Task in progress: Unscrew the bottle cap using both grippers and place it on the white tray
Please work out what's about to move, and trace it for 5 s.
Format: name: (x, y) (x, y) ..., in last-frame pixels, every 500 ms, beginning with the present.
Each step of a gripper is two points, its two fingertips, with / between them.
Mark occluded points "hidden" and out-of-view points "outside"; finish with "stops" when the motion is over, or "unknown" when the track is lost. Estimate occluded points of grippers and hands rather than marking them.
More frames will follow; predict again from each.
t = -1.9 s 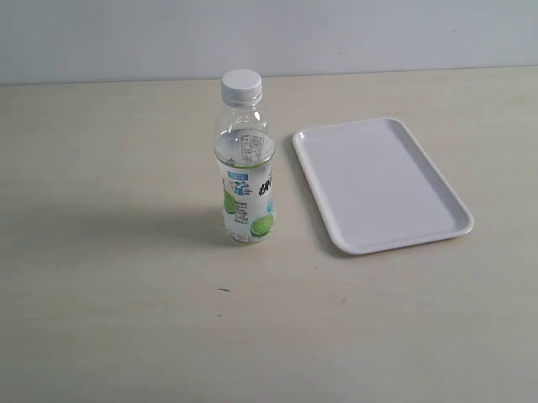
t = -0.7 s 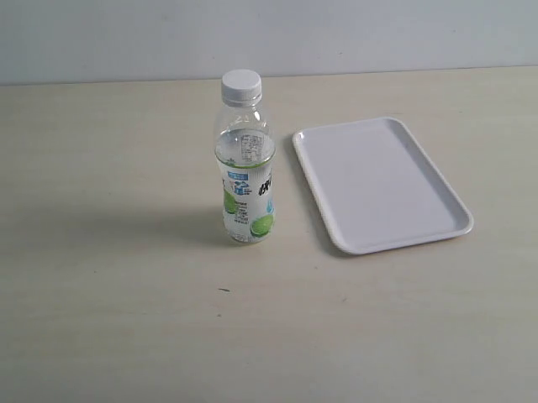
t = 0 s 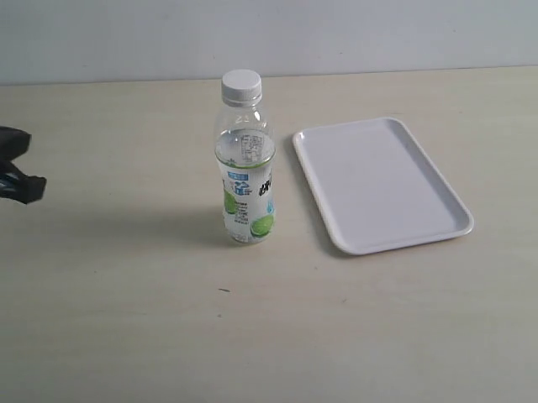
robot's left gripper: (39, 131)/(39, 131) (112, 121)/(112, 121) (149, 123)/(149, 124) (199, 172)/(199, 173) (211, 193)/(212, 194) (208, 183)/(219, 205) (198, 164)/(227, 217) (222, 156)/(252, 210) (229, 151)/(258, 206) (257, 175)/(282, 231) (265, 176)/(292, 230)

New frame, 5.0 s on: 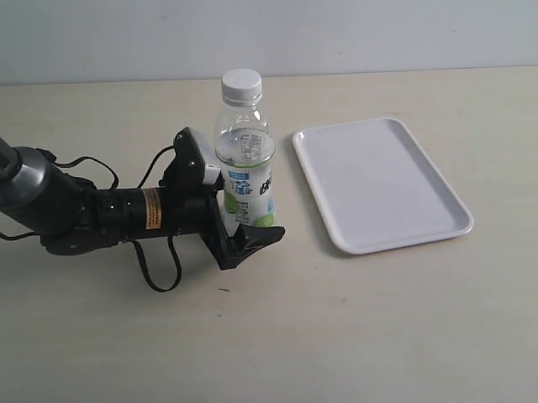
white bottle cap: (241, 86) (238, 80) (241, 83) (245, 89) (248, 79) (248, 76) (248, 76) (248, 77) stops
robot's left gripper: (265, 176)/(292, 230) (266, 177)/(287, 213) (268, 178)/(289, 216) (275, 185)/(293, 225) (272, 181)/(291, 220) (272, 182)/(291, 221) stops
robot's right gripper: outside outside outside outside outside outside outside outside outside (346, 47)/(380, 52) (227, 60)/(271, 49)

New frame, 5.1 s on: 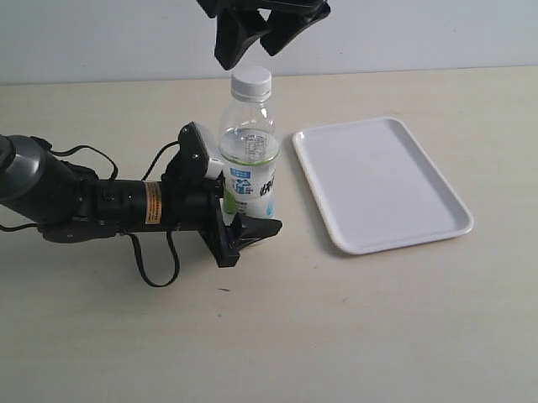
robot's right gripper: (219, 63)/(264, 53) (222, 75)/(269, 65) (222, 75)/(269, 66) (228, 99)/(274, 89) (232, 87)/(279, 76) (232, 90)/(274, 79) (241, 96)/(260, 74) (248, 82)/(247, 75) (248, 82)/(247, 71) (245, 50)/(269, 24) (234, 80)/(282, 69)

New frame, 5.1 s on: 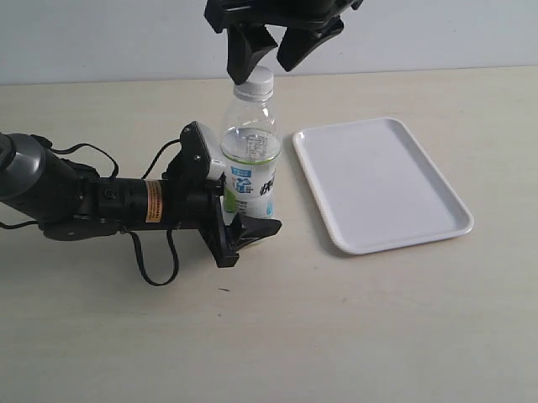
robot's right gripper: (231, 77)/(280, 67) (226, 82)/(275, 74) (228, 82)/(271, 75) (221, 97)/(266, 90) (223, 88)/(269, 80) (232, 88)/(266, 80) (242, 98)/(250, 69) (243, 100)/(241, 68) (242, 105)/(239, 63) (233, 30)/(289, 21) (226, 69)/(282, 66)

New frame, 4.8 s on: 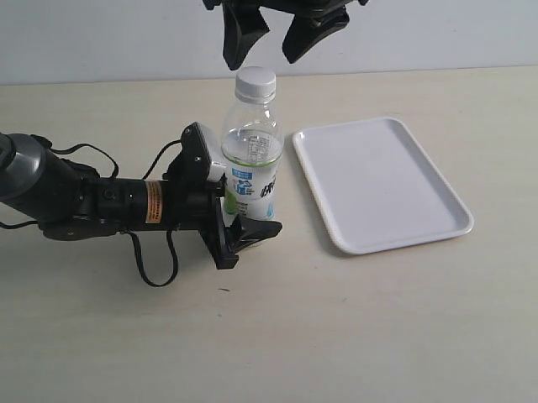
robot's right gripper: (228, 64)/(284, 60) (225, 72)/(281, 69) (222, 88)/(277, 85) (223, 90)/(273, 87) (222, 80)/(277, 76) (224, 77)/(279, 73) (239, 81)/(296, 74) (239, 102)/(292, 94) (234, 100)/(287, 90) (227, 90)/(277, 82) (233, 95)/(278, 87)

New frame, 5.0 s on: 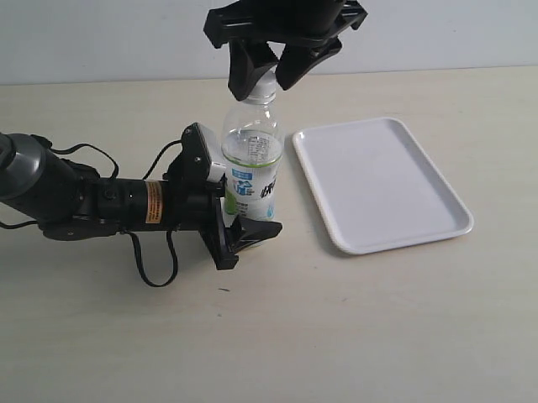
white bottle cap: (256, 82) (259, 81) (258, 80) (258, 78) (258, 76) hidden (422, 29) (376, 157) (369, 180) stops
robot's right gripper: (233, 95)/(278, 87) (236, 89)/(274, 82) (239, 93)/(269, 80) (254, 103)/(256, 71) (254, 97)/(255, 64) (285, 37)/(301, 4) (392, 38)/(424, 20) (356, 171)/(383, 159) (350, 195)/(376, 185) (341, 191)/(389, 173) (357, 86)/(417, 66)

